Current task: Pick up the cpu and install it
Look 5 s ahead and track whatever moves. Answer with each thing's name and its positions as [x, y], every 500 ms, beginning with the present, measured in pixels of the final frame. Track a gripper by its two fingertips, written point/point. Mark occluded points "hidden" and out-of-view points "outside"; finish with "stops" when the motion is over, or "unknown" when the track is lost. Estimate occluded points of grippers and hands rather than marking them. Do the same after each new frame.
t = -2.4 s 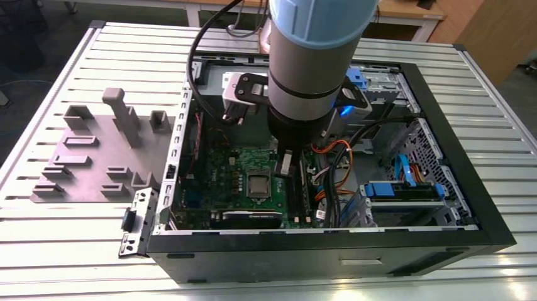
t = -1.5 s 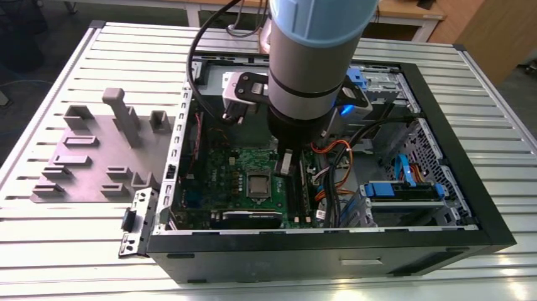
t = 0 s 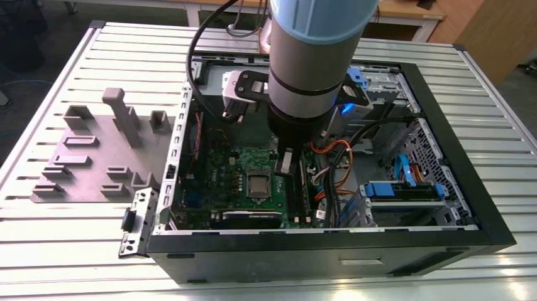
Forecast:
gripper: [291, 157]/[289, 169] [292, 156]/[289, 168] [292, 156]/[289, 168] [291, 158]/[290, 165] [291, 161]/[290, 161] stops

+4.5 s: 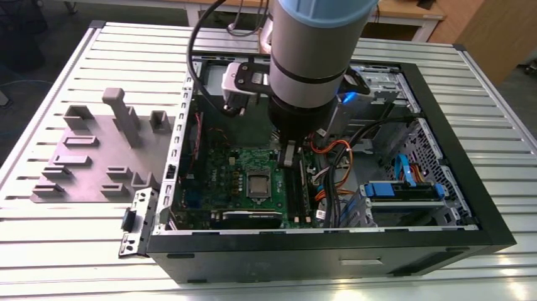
gripper: [290, 157]/[290, 157] [289, 157]/[289, 158] [290, 157]/[290, 157] [291, 153]/[291, 154] [292, 153]/[292, 154] [292, 154]/[292, 155] [292, 153]/[292, 154] [291, 150]/[291, 151] [290, 148]/[290, 148] stops

